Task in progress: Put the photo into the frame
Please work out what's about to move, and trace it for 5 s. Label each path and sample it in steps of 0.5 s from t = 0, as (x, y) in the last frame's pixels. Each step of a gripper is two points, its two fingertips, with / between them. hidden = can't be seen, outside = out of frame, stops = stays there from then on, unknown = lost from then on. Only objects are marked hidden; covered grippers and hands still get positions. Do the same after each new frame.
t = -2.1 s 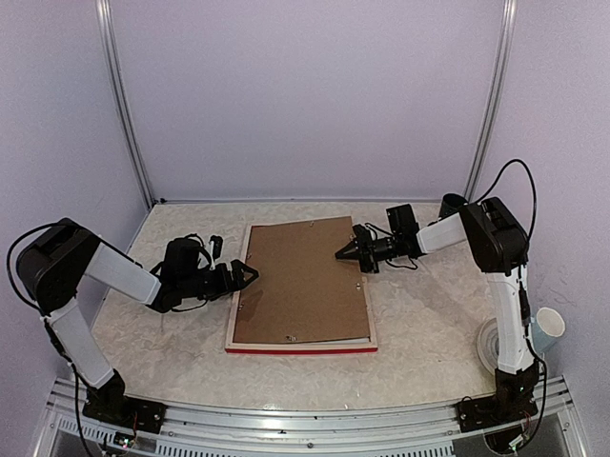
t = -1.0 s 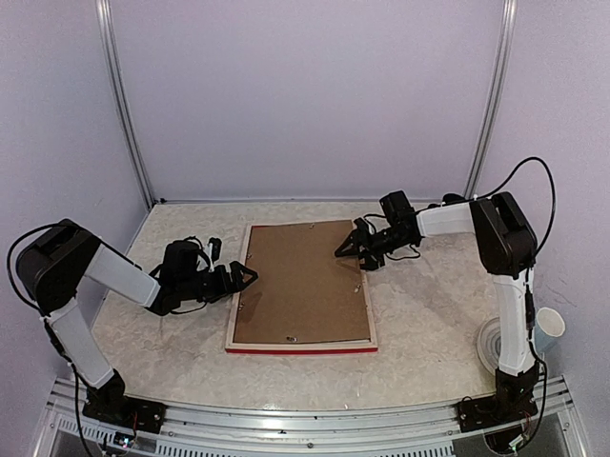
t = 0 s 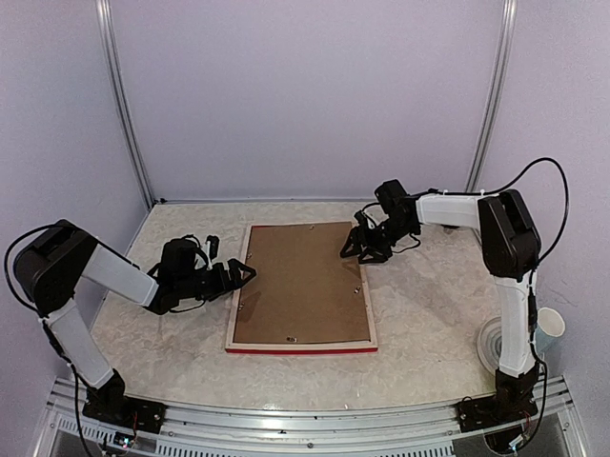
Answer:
robot's left gripper: (233, 283)/(254, 272) (232, 282)/(253, 271) (225, 285)/(249, 275) (218, 292)/(246, 285) (216, 298)/(246, 294) (223, 292)/(255, 289) (226, 288)/(258, 287) stops
robot's right gripper: (342, 256)/(358, 262) (343, 252)/(364, 257) (346, 248)/(373, 250) (348, 274)/(372, 271) (348, 279)/(371, 274) (347, 281)/(370, 274) (350, 286)/(372, 279) (351, 290)/(374, 282) (354, 294)/(375, 286) (355, 295)/(373, 287) (361, 295)/(375, 288)

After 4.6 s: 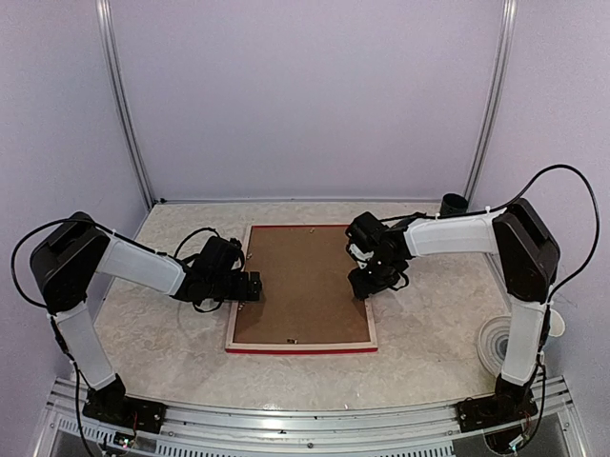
robot's left gripper: (228, 286)/(261, 287) (228, 286)/(261, 287) (227, 286)/(260, 287) (226, 286)/(259, 286) (226, 286)/(258, 287) (226, 285)/(258, 287) (226, 285)/(258, 286) (217, 295)/(250, 296) (209, 302)/(241, 302) stops

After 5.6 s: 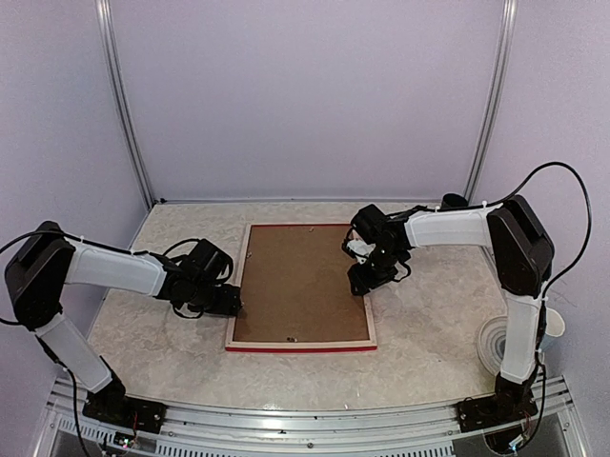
robot's left gripper: (213, 303)/(240, 306) (214, 298)/(242, 301) (215, 301)/(243, 305) (219, 303)/(243, 305) (229, 304)/(243, 305) (229, 304)/(238, 304) (224, 304)/(238, 305) stops

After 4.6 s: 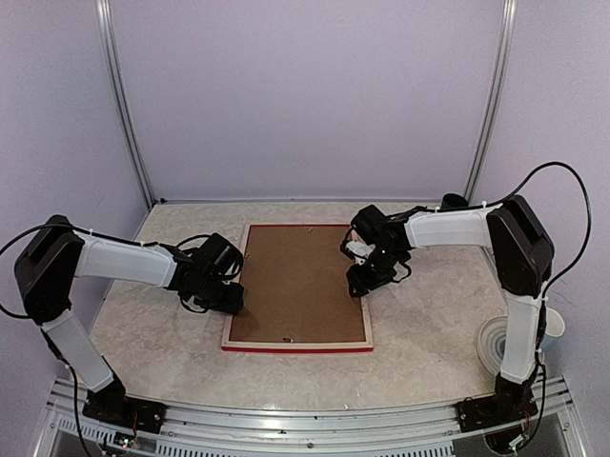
brown backing board: (298, 286) (298, 286) (297, 286) (297, 286) (297, 286) (297, 286) (297, 286) (297, 286) (299, 287) (306, 294) (313, 302)
red wooden picture frame: (298, 289) (298, 289) (297, 289) (297, 289) (297, 289) (297, 289) (297, 289) (297, 289) (299, 291) (307, 298) (314, 305)
robot's left gripper: (224, 303)/(242, 306) (224, 302)/(238, 305) (227, 303)/(237, 304) (224, 303)/(236, 305) (217, 291)/(241, 294) (206, 274)/(239, 271) (213, 278)/(244, 272) (225, 278)/(253, 271) (233, 279)/(261, 273) (238, 281)/(266, 275) (243, 288)/(271, 283)
robot's right gripper: (351, 295)/(366, 288) (351, 295)/(366, 288) (351, 295)/(366, 288) (351, 295)/(366, 288) (349, 296)/(367, 287) (352, 276)/(378, 269) (349, 257)/(373, 254) (348, 258)/(371, 259) (344, 260)/(366, 262) (345, 264)/(365, 267) (351, 273)/(371, 275)

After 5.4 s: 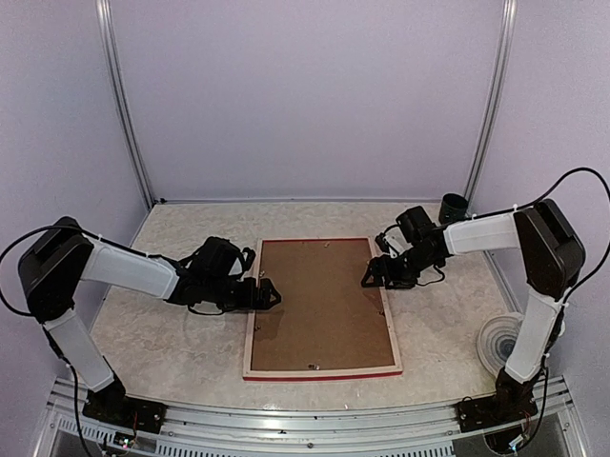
robot's left gripper: (250, 302)/(280, 299) (238, 266)/(269, 261) (238, 274)/(263, 273) (241, 272)/(263, 273) (245, 271)/(264, 273) (245, 271)/(261, 273) (246, 269)/(260, 272) (237, 258)/(256, 260) (242, 266)/(262, 270) stops
robot's right gripper: (362, 284)/(384, 286) (359, 263)/(384, 264) (360, 267)/(384, 267) (361, 269)/(384, 269) (361, 271)/(384, 270) (361, 271)/(384, 271) (361, 272)/(384, 271) (360, 272)/(383, 271) (360, 272)/(383, 271) (359, 273)/(382, 273) (361, 279)/(382, 278)

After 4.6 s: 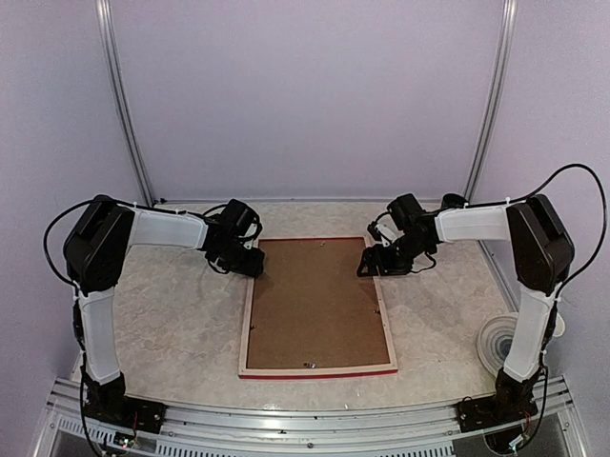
robot's right gripper: (360, 274)/(381, 273) (363, 280)/(383, 279) (366, 282)/(382, 280) (368, 281)/(384, 279) (368, 281)/(385, 279) (368, 281)/(385, 279) (365, 281)/(384, 279) (364, 263)/(385, 262) (360, 247)/(379, 247) (361, 255)/(379, 255) (361, 258)/(378, 257)

